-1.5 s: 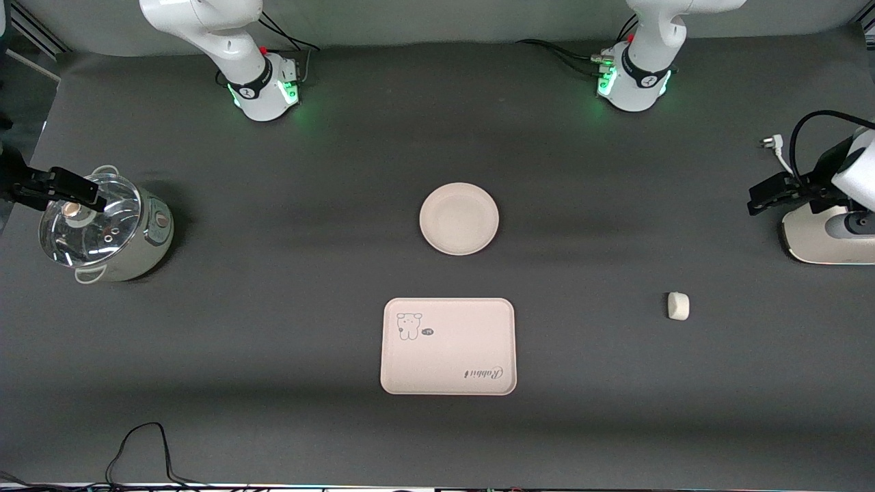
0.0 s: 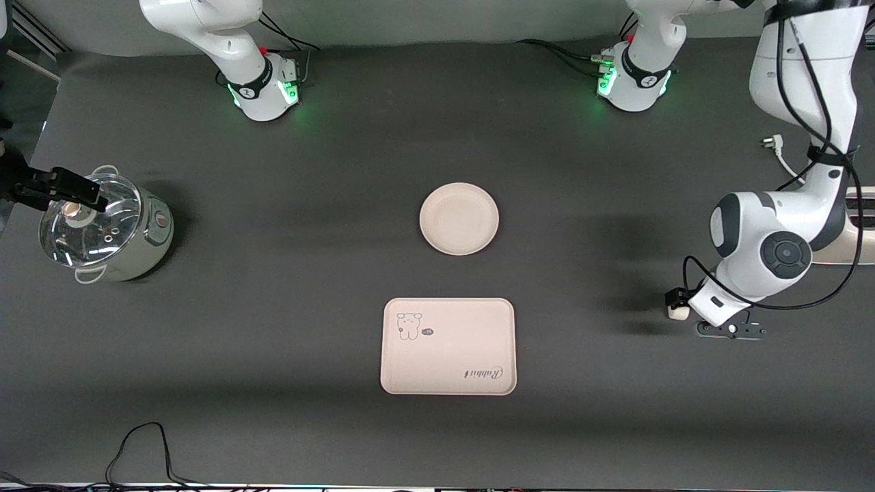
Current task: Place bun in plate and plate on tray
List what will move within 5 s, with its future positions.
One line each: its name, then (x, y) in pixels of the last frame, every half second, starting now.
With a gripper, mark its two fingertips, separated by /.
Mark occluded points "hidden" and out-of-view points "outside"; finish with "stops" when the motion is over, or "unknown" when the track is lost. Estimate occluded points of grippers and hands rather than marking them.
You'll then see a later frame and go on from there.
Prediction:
small white bun: (678, 306) (682, 299) (686, 292) (674, 278) (619, 249) hidden hidden hidden hidden hidden hidden
robot's left gripper: (674, 306)/(714, 308) (664, 308)/(696, 308) (677, 306)/(683, 305) (682, 276)/(685, 277) (575, 234)/(579, 234) (479, 204)/(482, 204) (465, 218)/(468, 217) (453, 217)/(474, 215) (449, 219)/(483, 216) stops

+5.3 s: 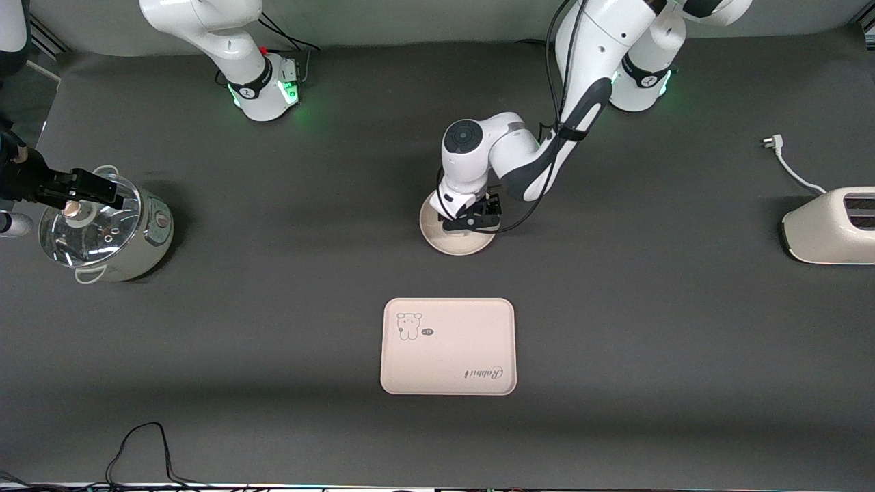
robot's left gripper: (452, 223)/(486, 219) (460, 238)/(497, 232) (519, 241)/(564, 236) (647, 230)/(702, 224) (732, 225)/(791, 222) (718, 215)/(776, 214) (709, 214)/(765, 214) (705, 219)/(760, 219) stops
robot's right gripper: (68, 204)/(119, 204) (68, 204)/(119, 204) (88, 199)/(140, 199) (221, 172)/(271, 172) (364, 134)/(413, 133) (401, 162)/(445, 160) (400, 196)/(437, 194) (399, 218)/(433, 216) (399, 226)/(429, 226) (408, 225)/(425, 225) (418, 224)/(421, 224)

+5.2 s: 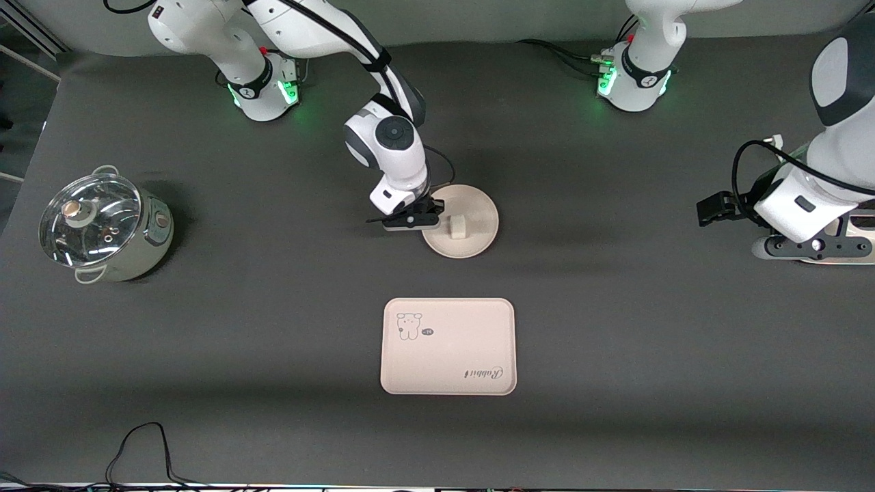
small white bun: (458, 227) (463, 231) (466, 227) (464, 222) (448, 288) (443, 347) stops
round cream plate: (459, 221) (465, 225) (466, 221) (464, 215) (450, 281) (444, 339) stops
robot's left gripper: (703, 221)/(757, 221) (703, 221)/(757, 221) (702, 221)/(756, 221) (702, 221)/(755, 221) (701, 220)/(755, 221) (701, 221)/(755, 221) (701, 222)/(755, 222) (700, 223)/(754, 223) (698, 223)/(751, 224) (717, 221)/(774, 221) (727, 222)/(786, 222)
robot's right gripper: (420, 225)/(422, 225) (425, 231)/(427, 231) (428, 229)/(429, 228) (421, 227)/(423, 226) (404, 289)/(406, 289) (396, 345)/(397, 345) (401, 348)/(403, 348) (400, 348)/(410, 347) (384, 347)/(419, 348) (285, 273)/(328, 271) (84, 196)/(135, 194)

